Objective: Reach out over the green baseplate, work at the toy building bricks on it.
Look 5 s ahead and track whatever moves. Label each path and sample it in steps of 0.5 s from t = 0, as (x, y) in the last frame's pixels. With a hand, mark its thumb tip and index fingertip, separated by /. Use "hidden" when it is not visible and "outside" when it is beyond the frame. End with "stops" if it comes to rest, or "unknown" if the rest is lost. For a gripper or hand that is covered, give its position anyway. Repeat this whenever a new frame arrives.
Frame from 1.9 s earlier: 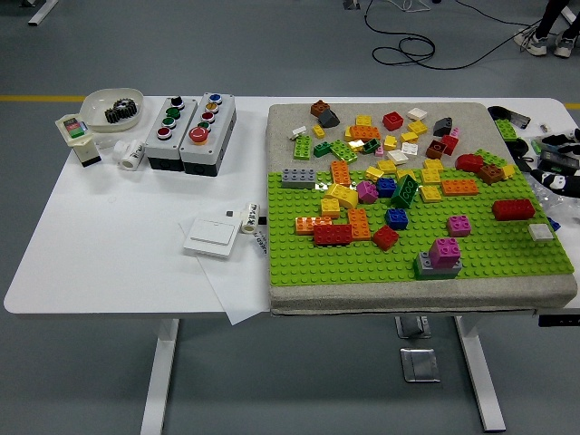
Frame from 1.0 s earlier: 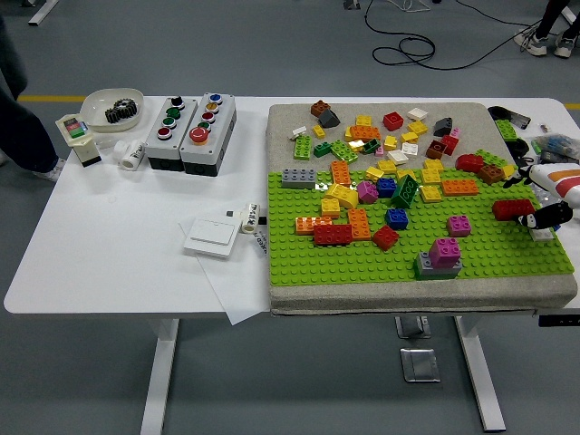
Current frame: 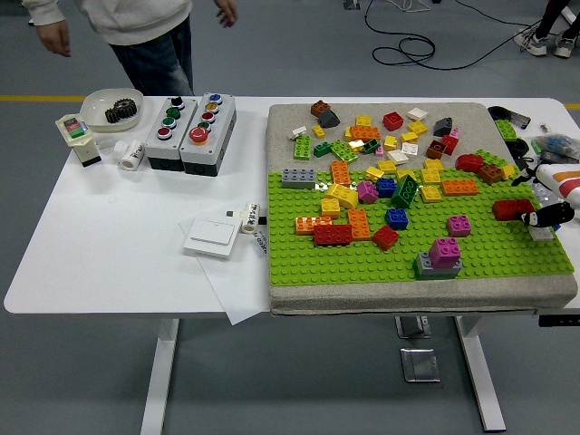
long red rounded toy brick: (513, 209) (513, 209) (514, 209) (512, 215) (508, 217) (509, 221) (510, 221) (510, 220) (508, 219) (506, 217) (502, 206)
white five-fingered robot hand: (517, 216)/(512, 185) (513, 224)/(510, 196) (514, 223)/(511, 197) (519, 219)/(517, 192) (516, 227)/(510, 191) (510, 234)/(506, 198) (508, 233)/(506, 203) (506, 232)/(508, 208) (505, 230)/(509, 209) (503, 228)/(508, 207) (499, 217)/(503, 195)
human hand on the left: (68, 48)/(69, 56) (384, 89)/(396, 93) (466, 169)/(476, 183) (498, 206)/(505, 225) (493, 208)/(499, 226) (494, 212)/(499, 229) (450, 163)/(459, 178) (297, 69)/(305, 82) outside outside outside
human hand on the right: (217, 15)/(223, 25) (398, 33)/(401, 51) outside outside outside outside outside outside outside outside outside

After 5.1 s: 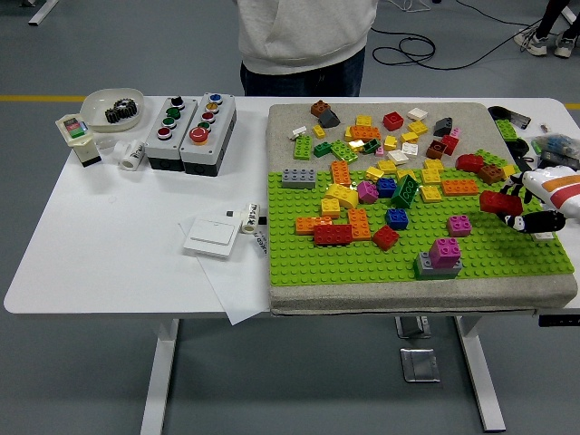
long red rounded toy brick: (501, 203) (472, 199) (456, 223) (451, 235) (456, 231) (451, 235) (449, 237) (448, 240) stops
white five-fingered robot hand: (498, 215)/(502, 192) (472, 211)/(470, 186) (457, 236)/(451, 209) (452, 247)/(448, 222) (456, 244)/(452, 218) (450, 247)/(449, 221) (449, 250)/(447, 224) (447, 255)/(446, 227) stops

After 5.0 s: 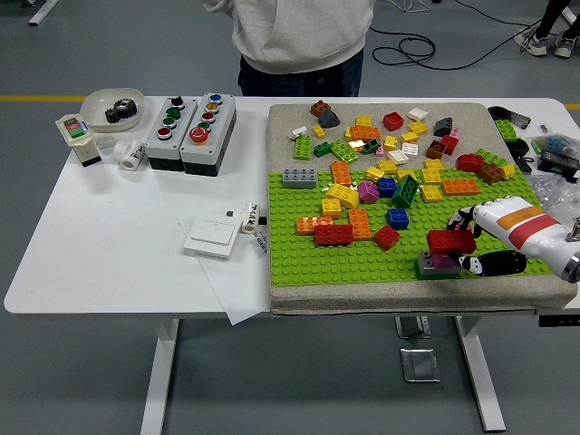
white five-fingered robot hand: (450, 255)/(449, 228) (450, 255)/(449, 228) (450, 256)/(449, 230) (450, 256)/(447, 230) (448, 257)/(444, 225) (447, 259)/(438, 213) (447, 250)/(438, 191) (443, 261)/(435, 210) (444, 276)/(437, 234) (447, 276)/(442, 240) (442, 282)/(439, 248)
human hand on the right: outside outside outside outside outside outside outside outside (387, 103)/(401, 121) (373, 131)/(398, 150) (372, 132)/(396, 153)

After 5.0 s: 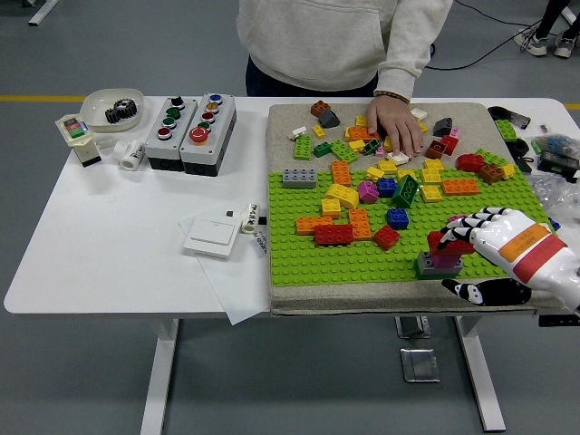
white five-fingered robot hand: (442, 282)/(439, 248) (445, 284)/(441, 251) (446, 286)/(442, 253) (447, 287)/(443, 254) (446, 289)/(442, 256) (444, 291)/(441, 258) (443, 290)/(440, 257) (444, 274)/(442, 242) (455, 235)/(455, 198) (446, 261)/(446, 190) (431, 293)/(432, 210)

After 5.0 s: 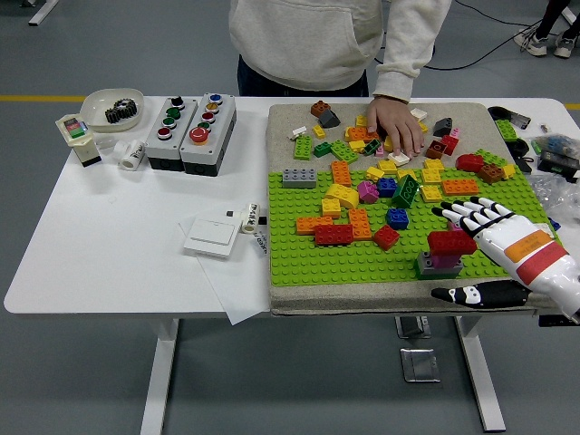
white five-fingered robot hand: (431, 293)/(432, 210) (432, 314)/(430, 233) (432, 317)/(430, 234) (432, 327)/(429, 245) (432, 331)/(427, 249) (430, 333)/(424, 250) (430, 315)/(425, 232) (450, 237)/(460, 157) (467, 187)/(482, 116) (497, 131)/(488, 110) (567, 154)/(535, 89)
human hand on the right: (372, 131)/(397, 152) (372, 131)/(397, 152) (372, 131)/(397, 152) (372, 131)/(397, 152) (372, 131)/(397, 152) (385, 129)/(416, 155) (379, 147)/(406, 169) (213, 5)/(208, 10) outside outside outside

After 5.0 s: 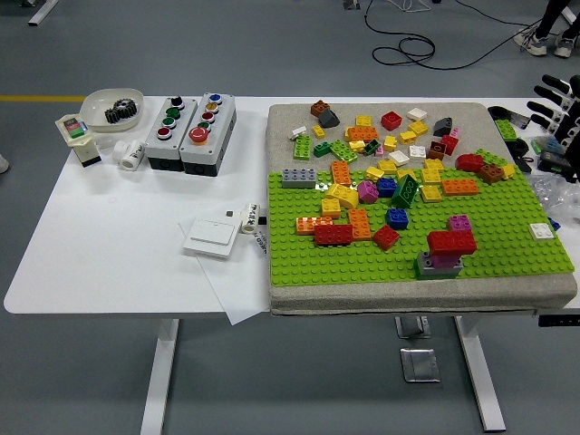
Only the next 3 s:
white five-fingered robot hand: (567, 154)/(535, 89) (576, 157)/(542, 93) (578, 159)/(546, 95) (578, 159)/(546, 96) (578, 168)/(545, 105) stops

